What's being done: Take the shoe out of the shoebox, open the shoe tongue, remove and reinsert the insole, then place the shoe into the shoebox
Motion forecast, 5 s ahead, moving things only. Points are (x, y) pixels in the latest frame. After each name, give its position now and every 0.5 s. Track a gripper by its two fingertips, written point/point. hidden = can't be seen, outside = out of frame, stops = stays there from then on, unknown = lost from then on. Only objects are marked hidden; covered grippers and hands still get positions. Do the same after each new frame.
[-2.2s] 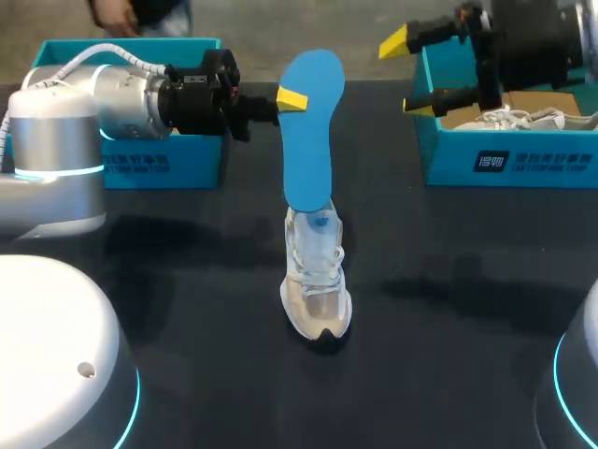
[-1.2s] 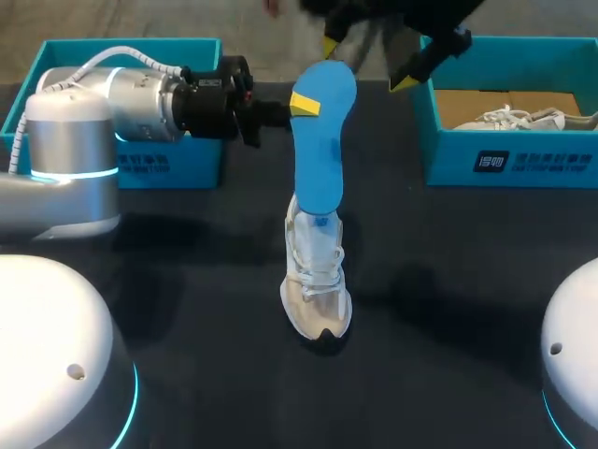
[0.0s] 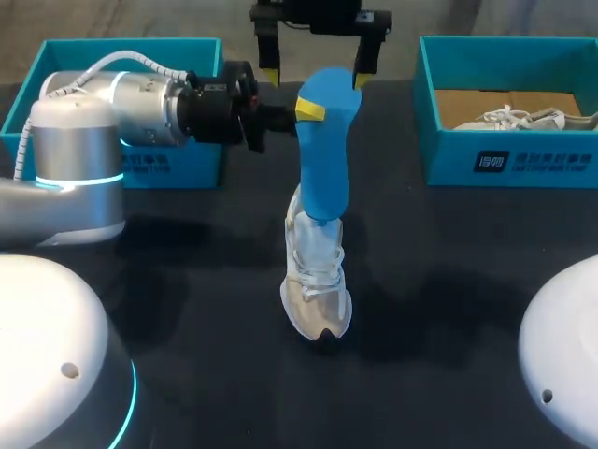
blue and black insole: (326, 141) (326, 141) (326, 141) (323, 140) (319, 139) (315, 138) (313, 134) (312, 132) (312, 130) (313, 127) (311, 110)
robot's left gripper: (324, 116)/(324, 113) (324, 116)/(324, 113) (324, 116)/(324, 113) (321, 114)/(321, 111) (316, 114)/(316, 111) (313, 114)/(313, 111) (311, 109)/(310, 106) (309, 107)/(308, 104) (309, 105)/(309, 102) (312, 109)/(311, 107) (309, 99)/(309, 98)
robot's right gripper: (280, 83)/(350, 86) (277, 81)/(346, 82) (277, 82)/(347, 83) (284, 68)/(353, 77) (322, 68)/(386, 88) (345, 67)/(401, 96) (356, 78)/(398, 114) (368, 88)/(396, 129) (380, 98)/(394, 143) stops

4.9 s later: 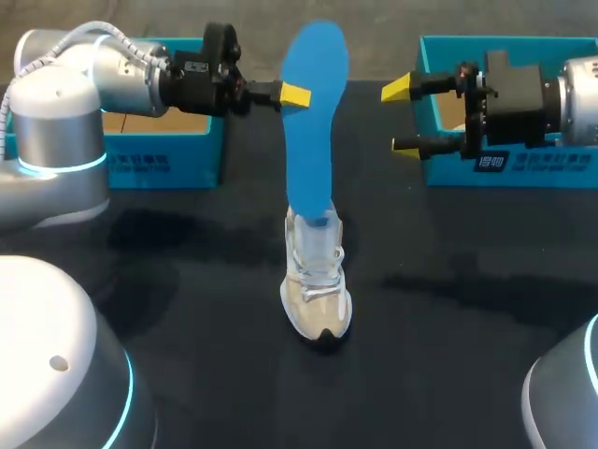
blue and black insole: (312, 115) (307, 91) (306, 88) (305, 77) (305, 75) (306, 89) (306, 94) (315, 96) (327, 94) stops
robot's left gripper: (310, 99)/(309, 98) (304, 89)/(304, 89) (304, 87)/(303, 89) (302, 86)/(301, 89) (304, 81)/(303, 85) (304, 89)/(303, 92) (306, 89)/(306, 92) (314, 93)/(314, 96) (326, 92)/(326, 95) stops
robot's right gripper: (382, 98)/(392, 142) (382, 97)/(392, 142) (382, 97)/(392, 142) (382, 97)/(392, 141) (382, 97)/(392, 142) (382, 97)/(392, 142) (382, 97)/(392, 141) (364, 89)/(373, 133) (334, 88)/(344, 125) (325, 98)/(330, 114) (326, 107)/(327, 109)

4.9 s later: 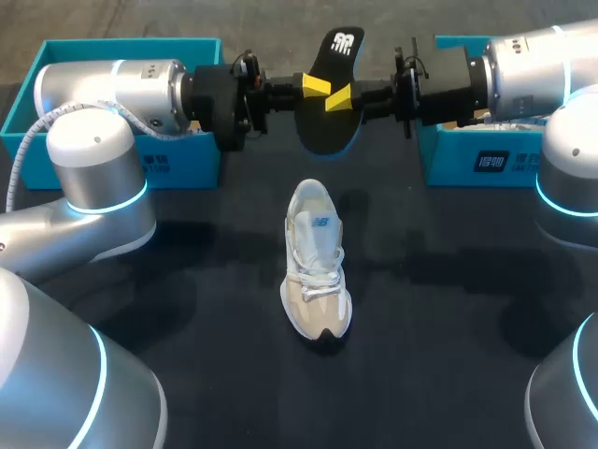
blue and black insole: (331, 94) (332, 97) (337, 92) (339, 82) (339, 77) (338, 72) (331, 66) (316, 68) (305, 78) (297, 88) (295, 93)
robot's left gripper: (330, 90)/(330, 93) (324, 81)/(324, 105) (285, 73)/(285, 116) (258, 87)/(251, 127) (258, 81)/(250, 121) (258, 81)/(250, 121) (249, 97)/(237, 134) (230, 116)/(215, 151) (233, 128)/(220, 163) (241, 127)/(229, 163) (241, 127)/(229, 163)
robot's right gripper: (326, 107)/(327, 109) (327, 108)/(328, 110) (337, 104)/(337, 106) (337, 100)/(338, 101) (336, 95)/(336, 96) (338, 88)/(338, 89) (330, 88)/(330, 88) (316, 96)/(316, 95) (298, 115)/(298, 115) (293, 127)/(293, 127) (293, 127)/(293, 127)

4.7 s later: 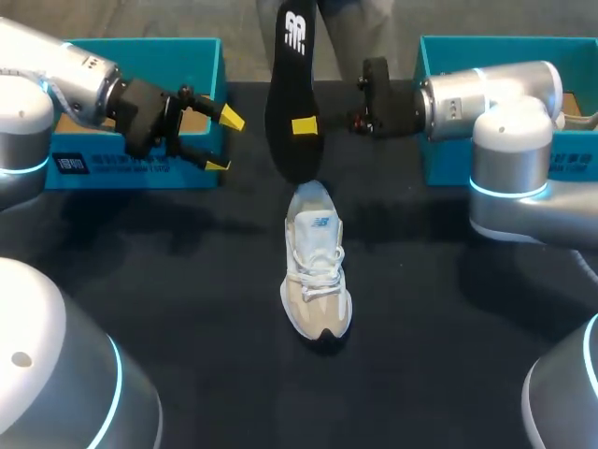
blue and black insole: (294, 93) (295, 93) (297, 94) (301, 106) (306, 120) (307, 133) (307, 138) (310, 140) (314, 145) (317, 148) (310, 144)
robot's left gripper: (241, 127)/(229, 163) (241, 127)/(229, 163) (241, 128)/(228, 166) (257, 131)/(240, 171) (271, 147)/(253, 186) stops
robot's right gripper: (293, 127)/(292, 127) (293, 127)/(293, 127) (295, 127)/(295, 127) (302, 132)/(301, 132) (306, 150)/(306, 149) (306, 166)/(306, 165) (305, 168)/(305, 167) (310, 169)/(310, 169) (314, 174)/(314, 174) (317, 176)/(317, 176) (310, 172)/(310, 172)

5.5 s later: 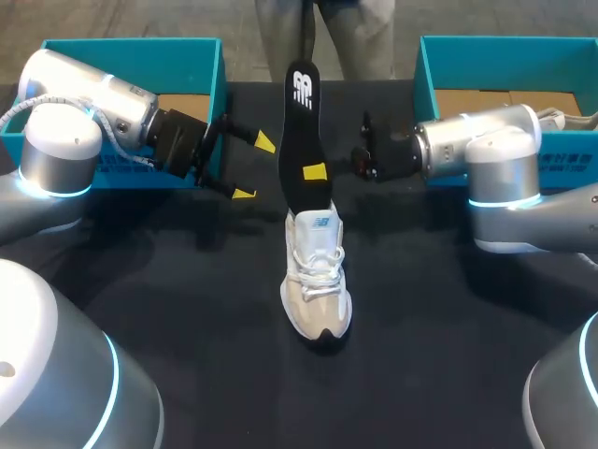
blue and black insole: (305, 144) (305, 151) (307, 159) (307, 168) (308, 176) (309, 181) (312, 177) (312, 179) (311, 187) (311, 196) (312, 200)
robot's right gripper: (304, 173)/(304, 173) (304, 179)/(304, 178) (307, 187)/(306, 186) (307, 197)/(307, 197) (308, 205)/(308, 204) (307, 209)/(307, 209) (306, 201)/(306, 198) (307, 196)/(308, 195) (308, 211)/(308, 211) (304, 202)/(306, 199) (307, 199)/(307, 198)

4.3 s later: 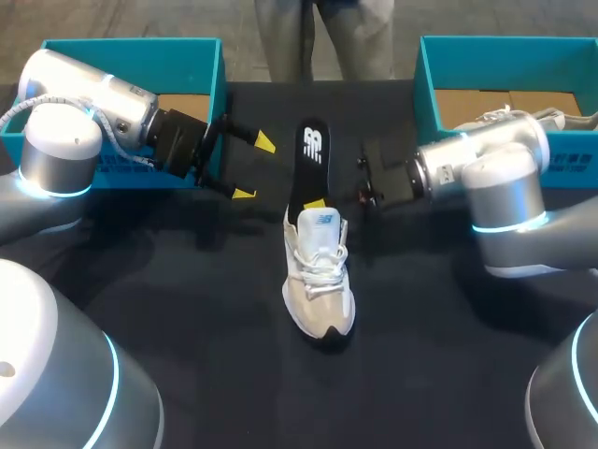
blue and black insole: (311, 194) (311, 198) (312, 203) (312, 208) (312, 210) (312, 218) (312, 223) (312, 226) (311, 236) stops
robot's right gripper: (306, 210)/(306, 209) (308, 197)/(308, 195) (307, 208)/(307, 207) (306, 210)/(306, 209) (308, 200)/(308, 200) (307, 216)/(307, 216) (304, 208)/(305, 206) (308, 201)/(308, 201) (306, 217)/(307, 216) (305, 211)/(306, 209) (307, 202)/(307, 201)

